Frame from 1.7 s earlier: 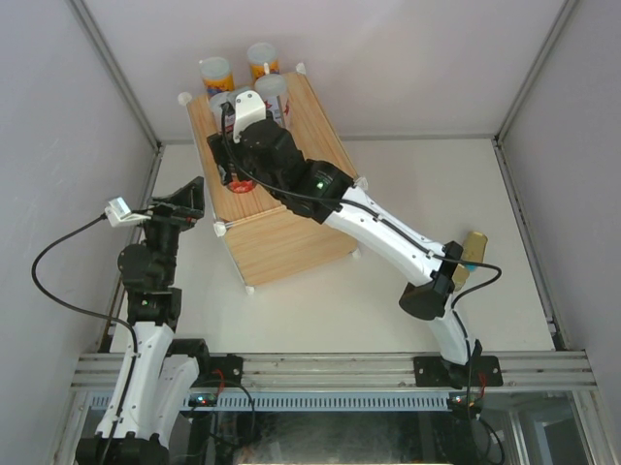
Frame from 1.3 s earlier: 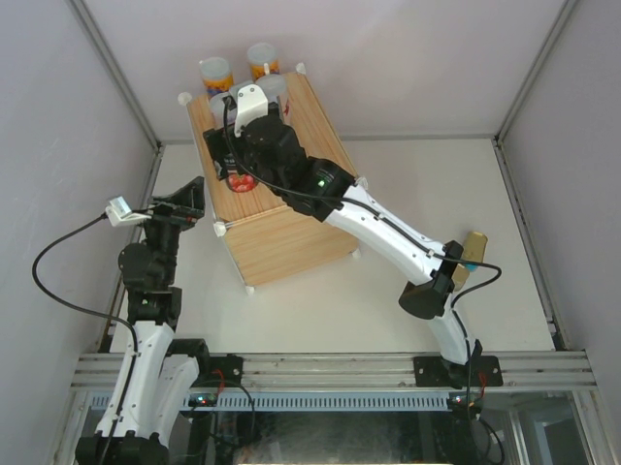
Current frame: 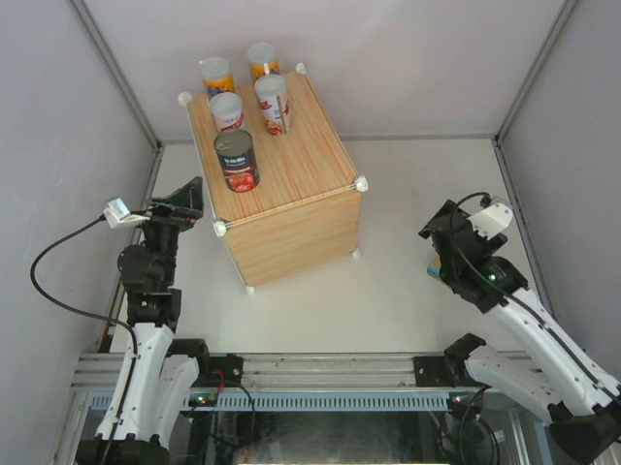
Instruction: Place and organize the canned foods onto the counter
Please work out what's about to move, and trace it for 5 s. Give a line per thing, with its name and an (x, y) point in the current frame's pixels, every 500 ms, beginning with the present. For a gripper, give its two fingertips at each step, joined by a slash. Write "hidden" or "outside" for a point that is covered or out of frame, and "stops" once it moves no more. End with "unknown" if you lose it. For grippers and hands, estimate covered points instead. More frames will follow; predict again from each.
blue Spam can with gold lid: (448, 271) (448, 271) (448, 270) (447, 269) (447, 268) (448, 264) (430, 258) (404, 242) (369, 231) (317, 224) (282, 220)
robot's left gripper: (181, 188)/(197, 177) (182, 188)/(197, 177) (182, 188)/(197, 178) (182, 189)/(197, 178) (182, 189)/(198, 178) (182, 189)/(198, 178) (178, 191)/(194, 181) (177, 199)/(193, 190) (186, 190)/(202, 193) (217, 192)/(231, 201) (241, 197)/(250, 213)
robot's right gripper: (435, 222)/(467, 243) (439, 245)/(451, 278) (443, 257)/(446, 290) (444, 251)/(446, 283) (446, 249)/(447, 281) (442, 251)/(443, 268) (422, 255)/(428, 272) (393, 237)/(404, 247) (360, 242)/(366, 244) (311, 237)/(311, 234) (279, 238)/(276, 235)

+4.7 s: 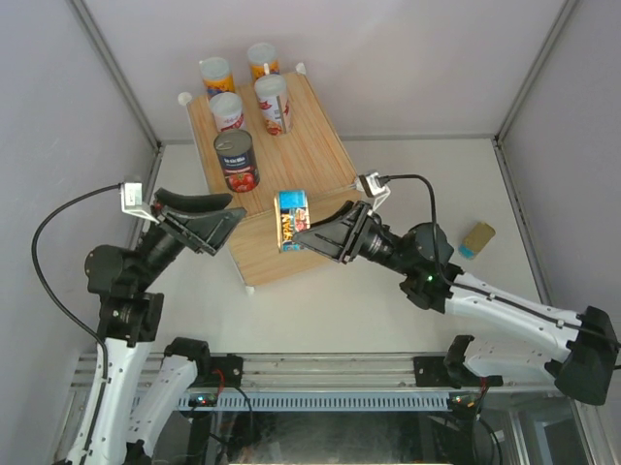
blue Spam can with gold lid: (292, 221) (272, 220) (271, 219) (270, 219) (270, 218) (273, 214) (276, 210) (292, 191) (303, 182) (307, 168) (313, 166)
robot's left gripper: (231, 194)/(243, 206) (247, 200)/(255, 217) (251, 201)/(257, 221) (253, 206)/(256, 228) (254, 207)/(256, 230) (264, 203)/(269, 217) (269, 191)/(275, 198) (283, 171)/(294, 175) (294, 164)/(311, 167) (294, 148)/(314, 149) (303, 145)/(327, 148)
robot's right gripper: (292, 236)/(289, 234) (271, 236)/(268, 234) (272, 234)/(266, 232) (275, 231)/(268, 229) (273, 232)/(267, 230) (266, 239)/(262, 237) (275, 224)/(270, 221) (294, 196)/(289, 196) (312, 190)/(305, 195) (326, 184)/(320, 191) (339, 194)/(340, 198)

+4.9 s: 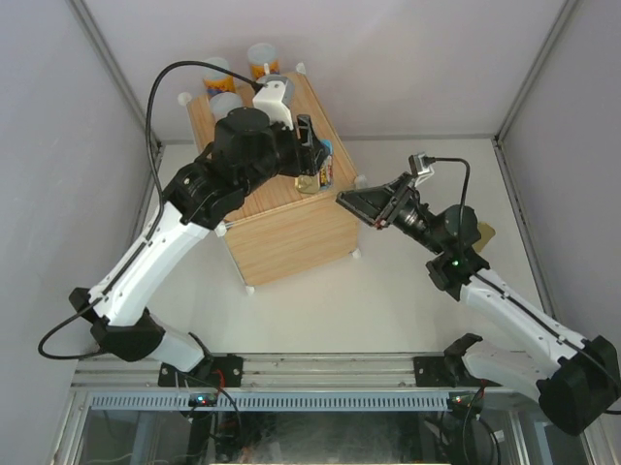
blue Spam can with gold lid: (313, 167) (312, 163) (310, 162) (309, 161) (307, 161) (307, 161) (307, 161) (304, 161) (301, 161) (298, 161) (288, 160)
robot's left gripper: (303, 146)/(326, 149) (303, 141)/(328, 146) (295, 148)/(321, 154) (293, 147)/(323, 154) (290, 148)/(323, 155) (242, 142)/(276, 144) (201, 151)/(231, 152) (197, 157)/(227, 159) (199, 160)/(229, 161) (200, 159)/(230, 160) (203, 158)/(234, 160)
robot's right gripper: (338, 193)/(337, 197) (336, 197)/(349, 197) (329, 194)/(347, 193) (322, 193)/(343, 190) (315, 193)/(338, 189) (301, 186)/(330, 180) (284, 174)/(325, 170) (281, 166)/(321, 163) (292, 166)/(313, 164) (286, 171)/(307, 164) (276, 175)/(295, 166)

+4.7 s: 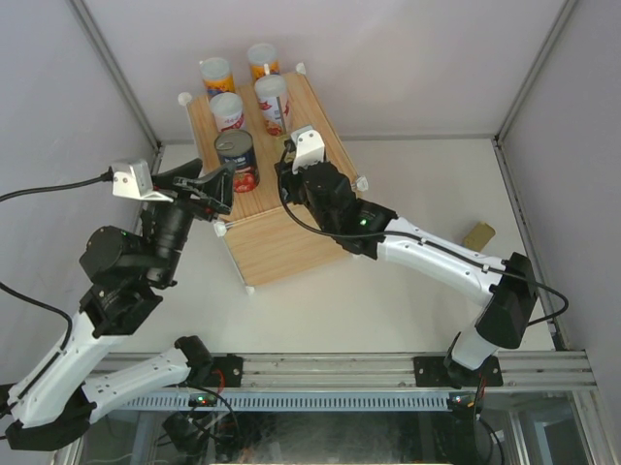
blue Spam can with gold lid: (293, 160) (284, 159) (278, 159) stops
blue Spam can with gold lid: (476, 240) (476, 240) (476, 240) hidden hidden hidden (476, 239) hidden (435, 177) (405, 159) (355, 132)
robot's left gripper: (202, 158)/(233, 160) (203, 158)/(233, 160) (204, 158)/(236, 160) (203, 159)/(235, 161) (198, 166)/(230, 167) (199, 169)/(231, 171) stops
robot's right gripper: (281, 174)/(301, 165) (273, 174)/(292, 165) (267, 179)/(300, 163) (348, 174)/(389, 173) (471, 223)/(498, 246) (464, 234)/(488, 255) (468, 238)/(483, 250) (454, 235)/(470, 244) (435, 211)/(455, 218) (405, 164)/(430, 165) (331, 142)/(356, 133)

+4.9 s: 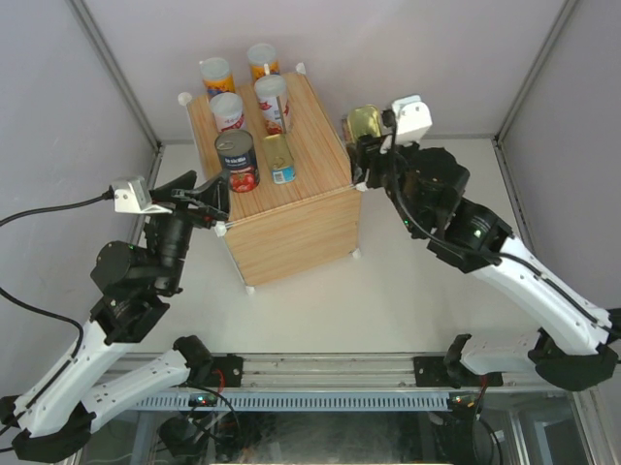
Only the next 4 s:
blue Spam can with gold lid: (364, 133) (327, 130) (316, 134) (317, 141) stops
robot's right gripper: (350, 145)/(376, 138) (305, 140)/(328, 129) (308, 139)/(330, 130) (312, 148)/(332, 141) (309, 146)/(330, 139) (306, 149)/(330, 141) (306, 154)/(331, 145) (312, 156)/(338, 147) (356, 157)/(398, 149)

